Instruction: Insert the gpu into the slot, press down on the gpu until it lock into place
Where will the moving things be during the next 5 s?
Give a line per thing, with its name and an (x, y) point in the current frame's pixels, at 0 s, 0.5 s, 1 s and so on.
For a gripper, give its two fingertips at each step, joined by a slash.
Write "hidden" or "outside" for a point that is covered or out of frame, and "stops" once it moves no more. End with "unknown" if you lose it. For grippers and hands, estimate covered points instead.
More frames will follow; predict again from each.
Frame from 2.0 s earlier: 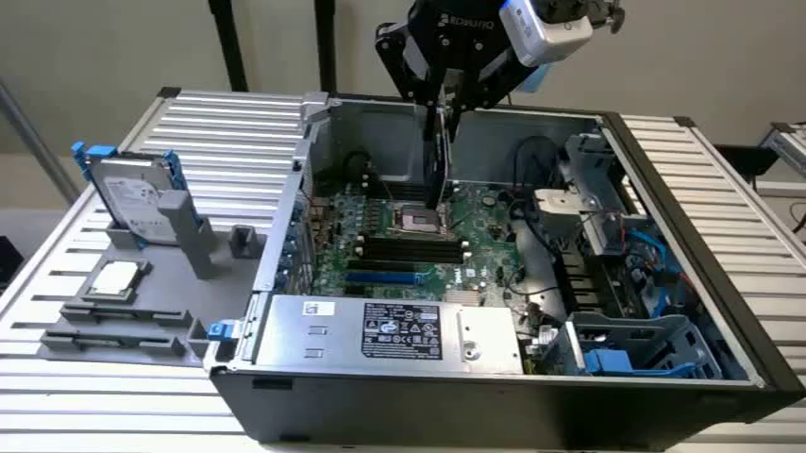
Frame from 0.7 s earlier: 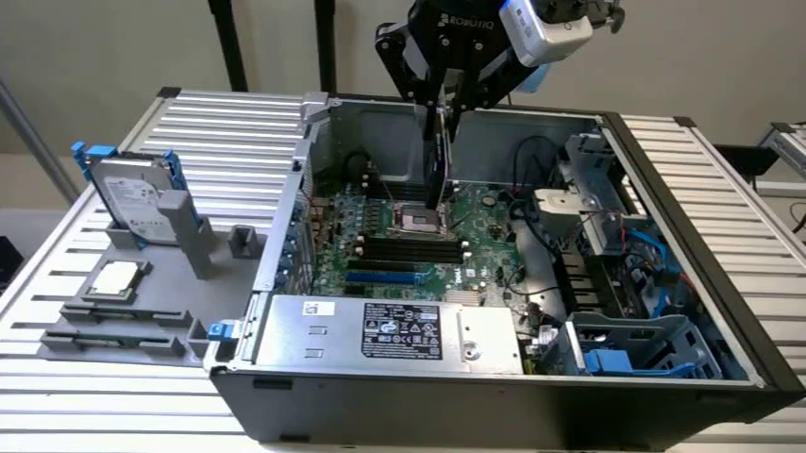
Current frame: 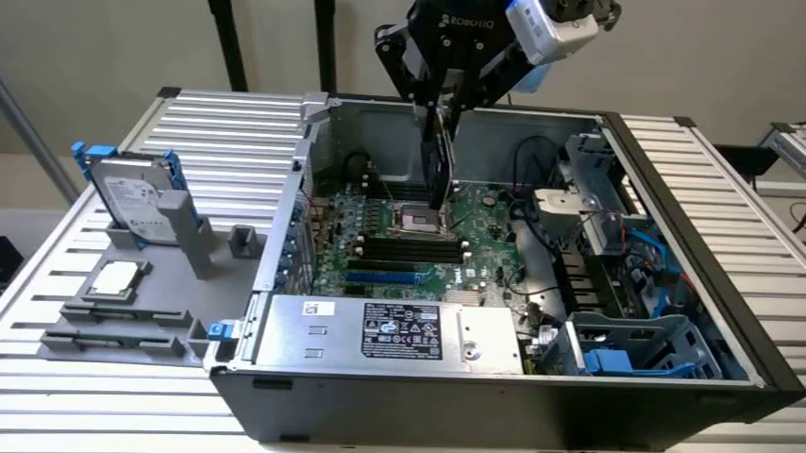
gripper: (443, 134)/(427, 133) (442, 134)/(426, 134) (441, 134)/(425, 135) (440, 134)/(424, 136) (438, 135)/(424, 137) (438, 135)/(424, 139) (437, 137)/(425, 142) (437, 140)/(425, 146) (436, 145)/(426, 151) (435, 149)/(426, 156) (434, 154)/(426, 161)

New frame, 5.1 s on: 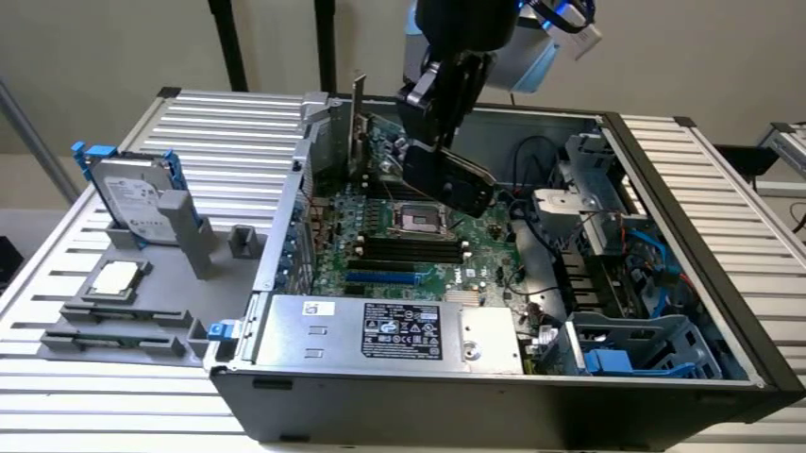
graphics card with black cooler: (424, 162) (424, 165) (423, 168) (422, 171) (420, 174) (418, 178) (416, 183) (414, 188) (411, 194) (404, 201) (398, 208)
gripper: (434, 155)/(426, 162) (433, 159)/(427, 167) (432, 161)/(427, 170) (431, 162)/(427, 171) (430, 163)/(427, 173) (430, 165)/(429, 175) (432, 168)/(432, 178) (427, 174)/(427, 185) (421, 181)/(421, 192) (415, 189)/(415, 200) (407, 196)/(407, 207)

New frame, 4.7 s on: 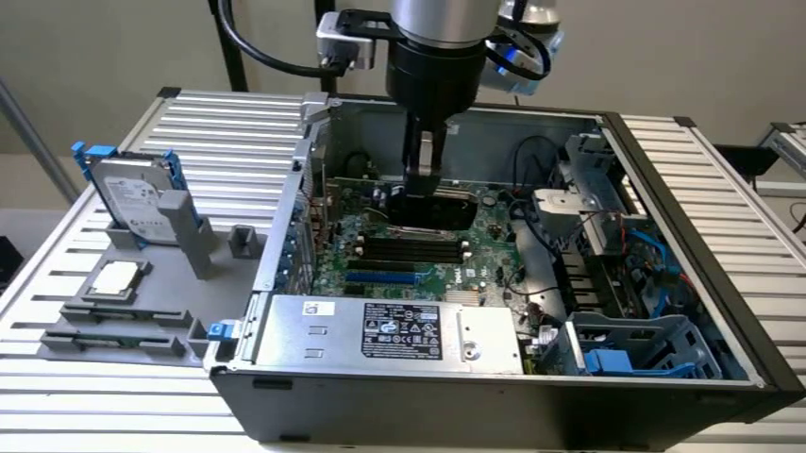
graphics card with black cooler: (402, 204) (395, 211) (391, 218) (387, 224) (384, 229) (383, 235) (380, 240) stops
gripper: (412, 192)/(412, 203) (404, 199)/(404, 210) (399, 206)/(399, 217) (396, 212)/(396, 223) (393, 218)/(393, 229) (392, 224)/(392, 234) (391, 229)/(391, 240) stops

